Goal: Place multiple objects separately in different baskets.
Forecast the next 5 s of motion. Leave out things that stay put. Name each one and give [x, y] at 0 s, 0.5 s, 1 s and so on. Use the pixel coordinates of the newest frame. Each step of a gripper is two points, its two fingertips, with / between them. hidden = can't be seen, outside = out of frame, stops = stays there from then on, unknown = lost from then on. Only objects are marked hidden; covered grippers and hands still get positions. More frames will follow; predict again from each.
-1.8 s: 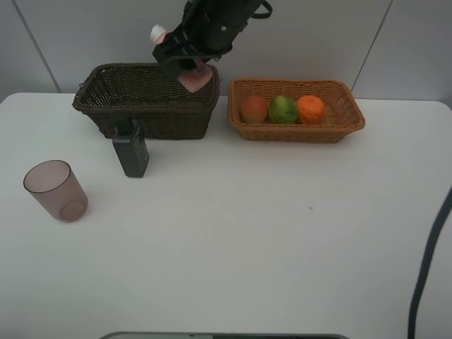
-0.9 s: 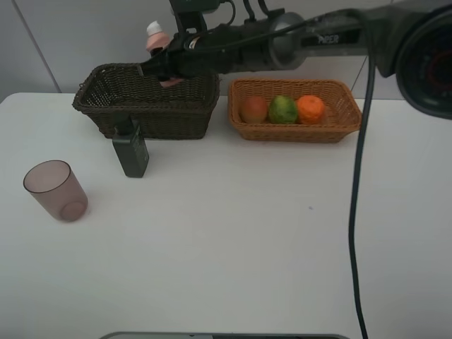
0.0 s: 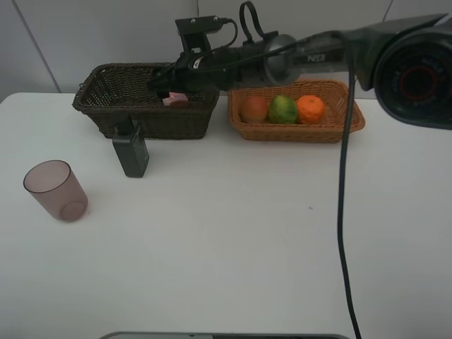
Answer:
right gripper: [153, 90]/[184, 89] [157, 82]/[194, 77] [219, 117]/[265, 110] [326, 101]/[362, 100] [424, 85]/[451, 90] outside outside outside outside outside outside

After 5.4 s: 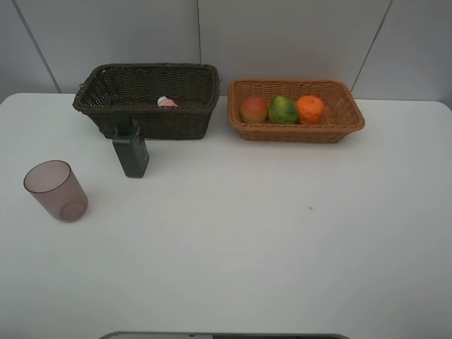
left gripper: outside outside outside outside outside [28, 191]/[32, 178] [61, 194]/[68, 182] [76, 197]/[90, 193] [64, 189]/[85, 191] [63, 190]/[94, 198] [62, 192]/[104, 204]

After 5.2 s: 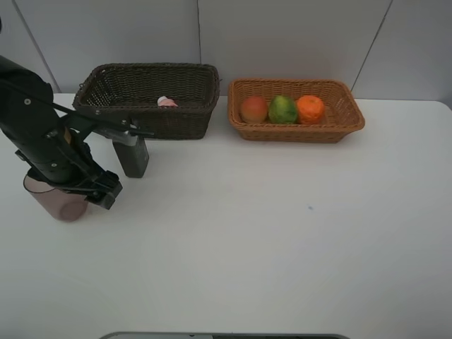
translucent pink cup: [56, 191] [61, 188] [64, 186] [67, 185] [68, 185] [50, 163] [38, 107] [65, 61] [96, 43] [111, 66] [123, 81]
left gripper: [62, 192]/[109, 207] [72, 195]/[104, 205] [77, 196]/[100, 203] [83, 196]/[96, 200] [85, 196]/[94, 199] [71, 174]/[81, 176] [62, 113]/[72, 116] [86, 67]/[96, 69] [113, 50]/[122, 51] [122, 73]/[131, 73] [132, 89]/[141, 88]

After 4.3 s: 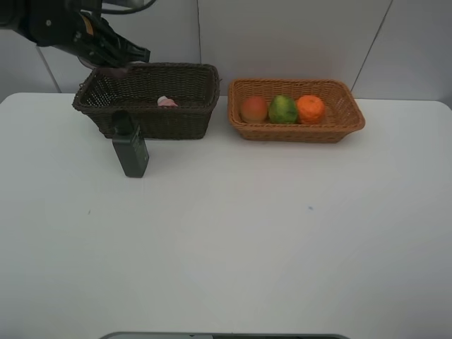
translucent pink cup: [106, 61] [119, 76] [131, 91] [135, 92] stops
left gripper: [119, 67]/[128, 68] [128, 83]/[137, 83] [138, 99]/[147, 98] [118, 77]/[147, 76] [99, 82]/[139, 79] [84, 98]/[133, 94] [88, 110]/[136, 107] [99, 126]/[144, 123] [102, 130]/[148, 127] [108, 135]/[153, 132] [111, 139]/[157, 137]

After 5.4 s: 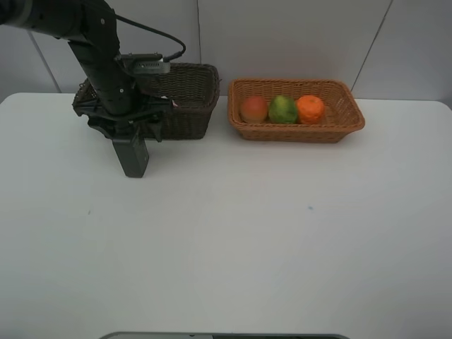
dark green bottle: [130, 147] [130, 147] [132, 148] [132, 147] [131, 135] [133, 87] [136, 40] [158, 51] [174, 71] [182, 89] [184, 98]
left gripper: [113, 142]/[160, 141] [115, 145]/[154, 144] [119, 144]/[145, 143] [119, 144]/[144, 143] [118, 131]/[143, 130] [120, 83]/[146, 81] [123, 35]/[149, 31] [148, 53]/[171, 47] [168, 74]/[188, 68] [174, 87]/[196, 82] [164, 78]/[203, 73]

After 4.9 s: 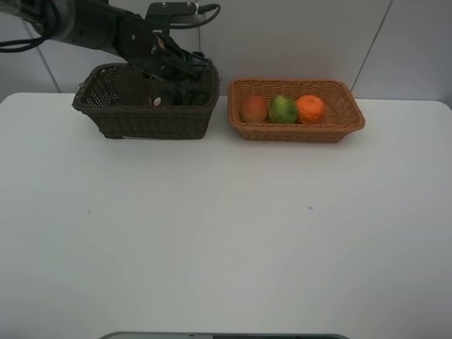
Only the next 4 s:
left gripper: [167, 84]/[206, 78] [144, 45]/[187, 45] [64, 29]/[120, 33] outside outside outside outside outside outside

